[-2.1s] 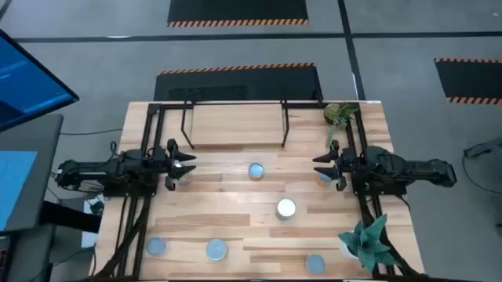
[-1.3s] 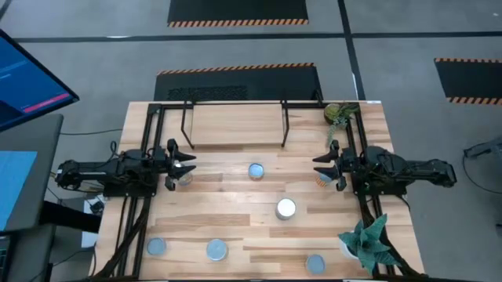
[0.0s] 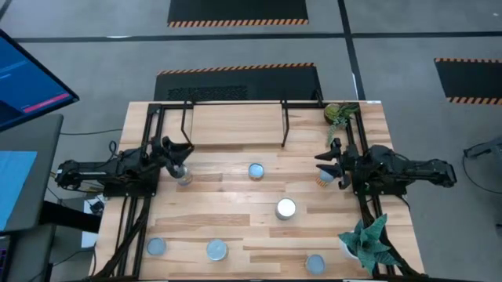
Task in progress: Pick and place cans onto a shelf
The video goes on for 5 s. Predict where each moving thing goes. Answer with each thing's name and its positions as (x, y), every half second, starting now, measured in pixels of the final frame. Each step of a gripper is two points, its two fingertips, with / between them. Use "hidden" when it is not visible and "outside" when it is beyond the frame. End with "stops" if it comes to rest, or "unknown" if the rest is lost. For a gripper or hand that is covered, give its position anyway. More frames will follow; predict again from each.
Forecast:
robot's left gripper: (192, 144)/(193, 148) (189, 140)/(191, 142) (181, 130)/(182, 135) (187, 134)/(189, 139) (196, 140)/(200, 146) (198, 145)/(201, 151) (193, 149)/(197, 154) stops
robot's right gripper: (318, 165)/(316, 156) (326, 151)/(323, 145) (341, 136)/(338, 130) (331, 134)/(328, 127) (312, 141)/(312, 134) (311, 151)/(312, 145) (311, 157)/(313, 151) (311, 160)/(314, 155) (301, 166)/(303, 161) (290, 176)/(291, 169) (288, 189)/(289, 179)

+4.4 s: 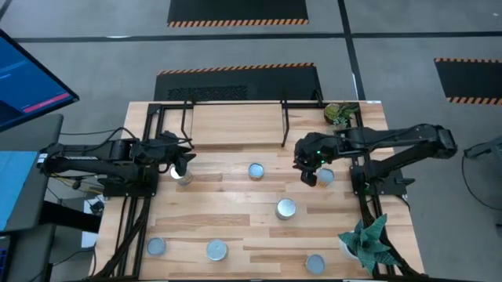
tall can with silver lid: (285, 209) (285, 210) (285, 210) (279, 212) (273, 206) (252, 163) (240, 143) (228, 122) (230, 131) (234, 127) (234, 128)
robot's right gripper: (291, 170)/(292, 164) (288, 184)/(289, 174) (291, 206)/(290, 196) (285, 207)/(288, 201) (277, 193)/(277, 193) (260, 149)/(260, 149) (240, 105)/(240, 105) (234, 115)/(234, 115) (234, 121)/(235, 121) (238, 118)/(238, 118) (237, 118)/(239, 117)

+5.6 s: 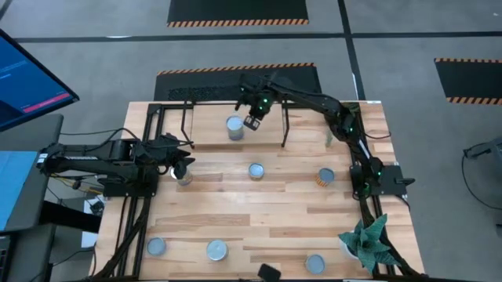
tall can with silver lid: (235, 128) (229, 123) (217, 114) (217, 114) (217, 114) (217, 114) (217, 114) (217, 114) (217, 114) (216, 115) (213, 117)
robot's right gripper: (254, 119)/(256, 117) (242, 131)/(242, 129) (238, 127)/(239, 125) (213, 94)/(215, 92) (214, 80)/(215, 78) (224, 102)/(225, 100) (230, 108)/(231, 106) (225, 108)/(225, 107) (227, 105)/(228, 104) (223, 109)/(223, 108) (217, 115)/(218, 114)

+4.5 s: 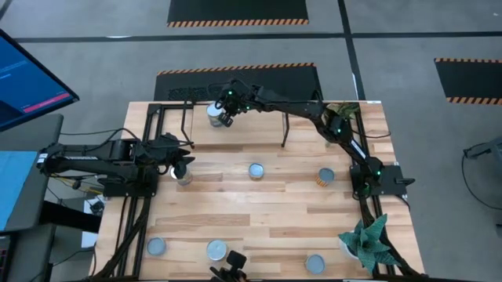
tall can with silver lid: (216, 115) (213, 117) (210, 118) (209, 119) (209, 119) (209, 119) (205, 125) stops
robot's left gripper: (191, 153)/(195, 158) (191, 153)/(195, 158) (191, 153)/(195, 158) (191, 153)/(195, 158) (191, 153)/(195, 158) (191, 153)/(195, 158) (192, 152)/(196, 157) (192, 124)/(197, 130) (216, 112)/(221, 118) (223, 113)/(226, 121) (216, 111)/(219, 118)
robot's right gripper: (223, 109)/(223, 108) (217, 115)/(218, 114) (219, 112)/(220, 111) (219, 103)/(219, 103) (217, 108)/(217, 107) (215, 108)/(215, 107) (210, 114)/(210, 114) (231, 106)/(232, 105) (272, 115)/(272, 114) (280, 124)/(281, 123) (280, 124)/(281, 123)

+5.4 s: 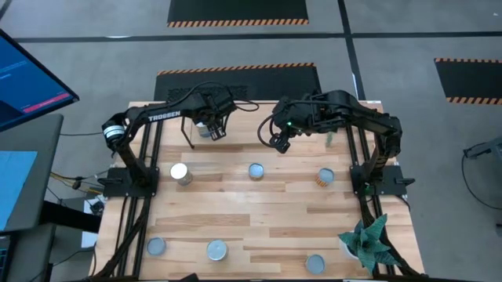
tall can with pale label: (181, 174) (181, 174) (181, 174) (181, 174) (181, 174) (181, 174) hidden (204, 165) (219, 142) (226, 124) (223, 116)
robot's left gripper: (211, 115)/(214, 122) (220, 108)/(224, 116) (208, 134)/(211, 142) (169, 157)/(174, 164) (177, 169)/(181, 176) (179, 171)/(183, 178) (180, 173)/(182, 179) (191, 173)/(191, 173) (218, 141)/(218, 141) (226, 125)/(226, 125) (223, 115)/(223, 115)
robot's right gripper: (280, 124)/(281, 123) (280, 124)/(281, 123) (279, 130)/(280, 128) (311, 152)/(312, 151) (305, 164)/(306, 163) (304, 160)/(305, 159) (305, 161)/(305, 159) (306, 160)/(306, 159) (309, 161)/(309, 160) stops

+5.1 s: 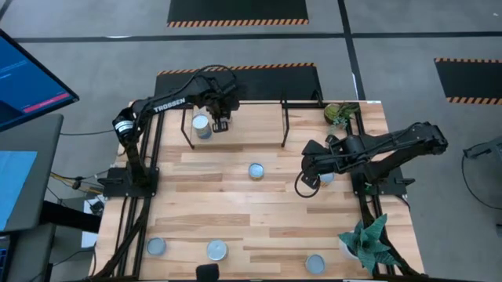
tall can with pale label: (223, 114) (224, 116) (224, 119) (223, 121) (223, 121) (223, 121) (219, 117) (211, 110) (206, 106) (203, 106) (202, 106)
robot's left gripper: (223, 114)/(223, 114) (225, 117)/(225, 117) (222, 119)/(222, 119) (223, 120)/(223, 121) (230, 114)/(231, 120) (234, 129)/(233, 132) (231, 121)/(231, 121) (223, 111)/(223, 111) (216, 107)/(216, 107) (218, 104)/(218, 104) (219, 142)/(219, 143)

